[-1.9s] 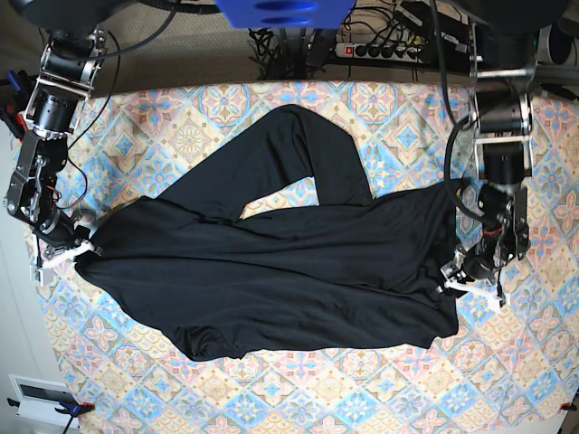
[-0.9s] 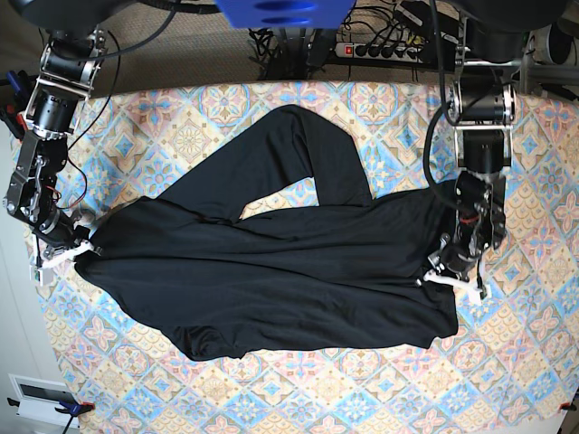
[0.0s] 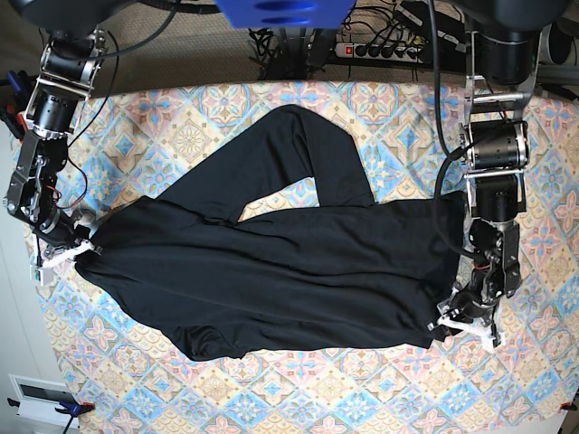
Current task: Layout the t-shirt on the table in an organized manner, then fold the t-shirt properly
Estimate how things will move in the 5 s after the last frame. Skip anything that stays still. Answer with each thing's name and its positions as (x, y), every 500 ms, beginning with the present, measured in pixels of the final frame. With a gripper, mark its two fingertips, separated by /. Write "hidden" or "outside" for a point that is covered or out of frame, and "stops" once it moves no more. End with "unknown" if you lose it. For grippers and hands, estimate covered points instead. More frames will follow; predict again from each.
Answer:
robot's left gripper: (460, 324)/(446, 331) (471, 267)/(453, 276) (450, 241)/(444, 244) (464, 240)/(463, 240) (469, 210)/(468, 210) (473, 198)/(472, 198) (485, 188)/(473, 196) (453, 177)/(435, 181) (369, 163)/(352, 168) (328, 166)/(327, 167) (375, 165)/(374, 165)
robot's right gripper: (92, 254)/(91, 253) (92, 254)/(92, 253) (92, 254)/(92, 253) (92, 254)/(92, 253) (88, 237)/(87, 237) (90, 234)/(89, 233) stops

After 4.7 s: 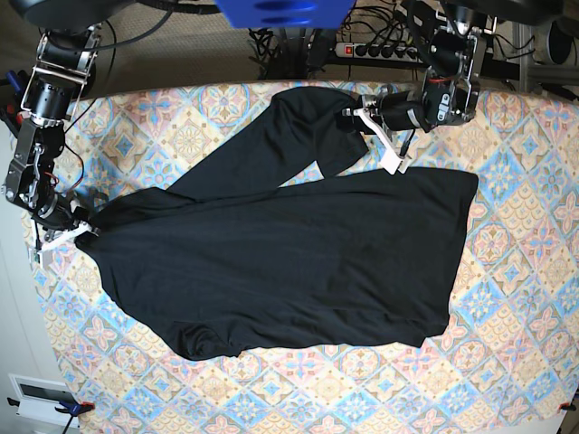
black t-shirt: (281, 241) (282, 248) (283, 254) (284, 259) (285, 255) (285, 255) (284, 255) (279, 256) (271, 267) stops
robot's left gripper: (334, 129)/(334, 129) (410, 205)/(409, 205) (467, 249)/(466, 249) (478, 231)/(477, 231) (465, 197)/(456, 201) (479, 187)/(466, 193) (456, 183)/(443, 190) (426, 217)/(423, 218) (462, 263)/(460, 265) (453, 283)/(450, 285) (447, 285)/(445, 287)
robot's right gripper: (91, 234)/(86, 231) (93, 234)/(87, 231) (93, 235)/(88, 233) (93, 235)/(88, 232) (94, 234)/(88, 232) (94, 234)/(88, 232) (94, 234)/(88, 231) (98, 228)/(91, 227) (129, 196)/(122, 199) (145, 192)/(135, 198) (173, 170)/(159, 185)

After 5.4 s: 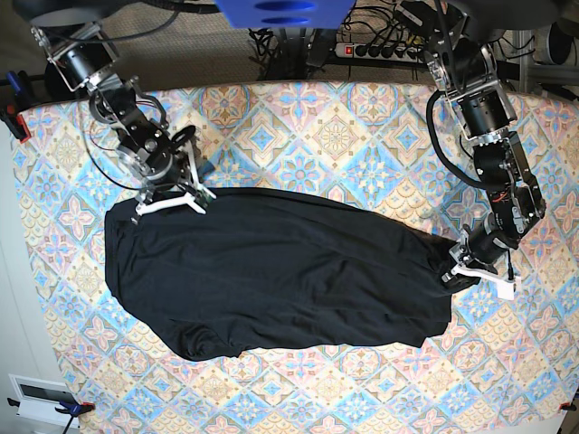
robot's left gripper: (447, 285)/(444, 286) (447, 285)/(445, 286) (447, 284)/(445, 286) (447, 284)/(445, 286) (447, 279)/(445, 281) (447, 280)/(445, 281) (447, 280)/(445, 281) (447, 280)/(445, 281) (447, 280)/(445, 281) (465, 279)/(463, 281) (461, 291)/(459, 293)
robot's right gripper: (180, 185)/(169, 200) (160, 201)/(142, 211) (131, 184)/(119, 178) (151, 212)/(141, 205) (153, 201)/(143, 193) (147, 201)/(137, 193) (139, 192)/(130, 183) (150, 194)/(143, 185) (158, 195)/(157, 193) (149, 199)/(148, 199) (144, 222)/(144, 222)

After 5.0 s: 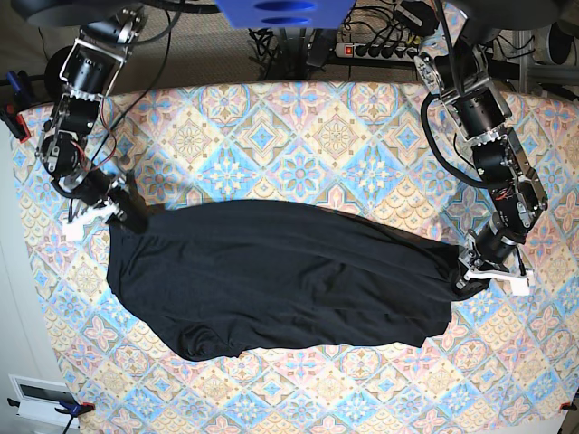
black t-shirt: (274, 276) (279, 288) (278, 288) (279, 292) (279, 290) stops
robot's left gripper: (461, 291)/(459, 293) (467, 293)/(465, 295) (462, 295)/(460, 297) (450, 297)/(448, 299) (451, 278)/(445, 282) (460, 245)/(447, 256) (436, 248)/(424, 262) (430, 270)/(420, 286) (425, 284)/(424, 285) stops
robot's right gripper: (144, 222)/(144, 222) (143, 244)/(143, 244) (132, 245)/(132, 244) (130, 250)/(130, 249) (133, 247)/(131, 244) (136, 244)/(131, 239) (137, 241)/(132, 236) (126, 229)/(121, 224) (117, 217)/(113, 212) (129, 217)/(124, 208) (147, 246)/(140, 237)

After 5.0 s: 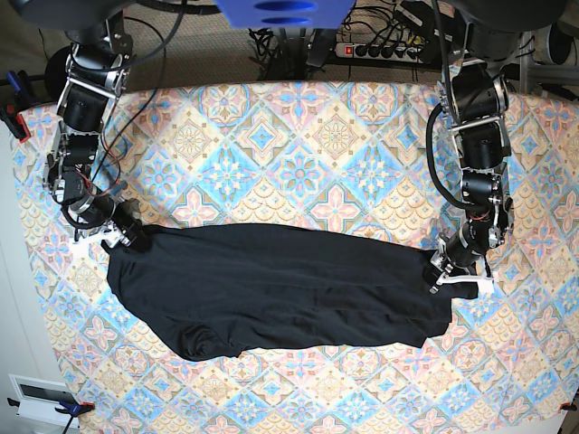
black t-shirt: (277, 288) (277, 288) (277, 287) (277, 284) (273, 265) (267, 240) (257, 241) (249, 242) stops
robot's left gripper: (429, 284)/(429, 285) (429, 284)/(429, 285) (429, 284)/(429, 285) (443, 286)/(443, 287) (457, 252)/(457, 253) (478, 226)/(477, 226) (467, 272)/(466, 273) (406, 277)/(406, 277) (438, 250)/(431, 254) (441, 236)/(421, 250) (454, 230)/(437, 245)
robot's right gripper: (147, 246)/(140, 237) (145, 240)/(137, 231) (143, 233)/(142, 233) (137, 240)/(137, 240) (131, 194)/(130, 194) (129, 161)/(128, 161) (122, 150)/(121, 150) stops

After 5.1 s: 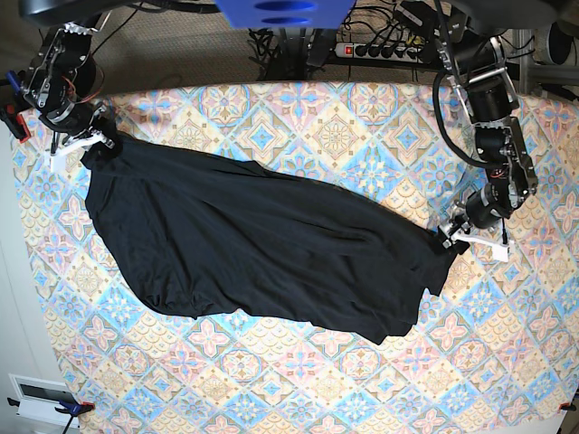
black t-shirt: (251, 241) (247, 241) (248, 241) (284, 230) (315, 212) (310, 206) (306, 205) stops
robot's left gripper: (451, 232)/(434, 248) (423, 256)/(410, 271) (425, 269)/(423, 271) (489, 238)/(487, 240) (526, 191)/(525, 193) (509, 171)/(507, 172) (505, 173)/(496, 180) (522, 181)/(514, 191) (530, 200)/(522, 214) (532, 251)/(521, 264) (476, 295)/(461, 305)
robot's right gripper: (118, 150)/(118, 149) (118, 150)/(118, 149) (118, 150)/(117, 150) (127, 150)/(126, 150) (142, 151)/(142, 150) (141, 142)/(141, 142) (131, 135)/(128, 134) (130, 139)/(124, 136) (119, 156)/(113, 154) (154, 175)/(146, 175) (151, 192)/(143, 192)

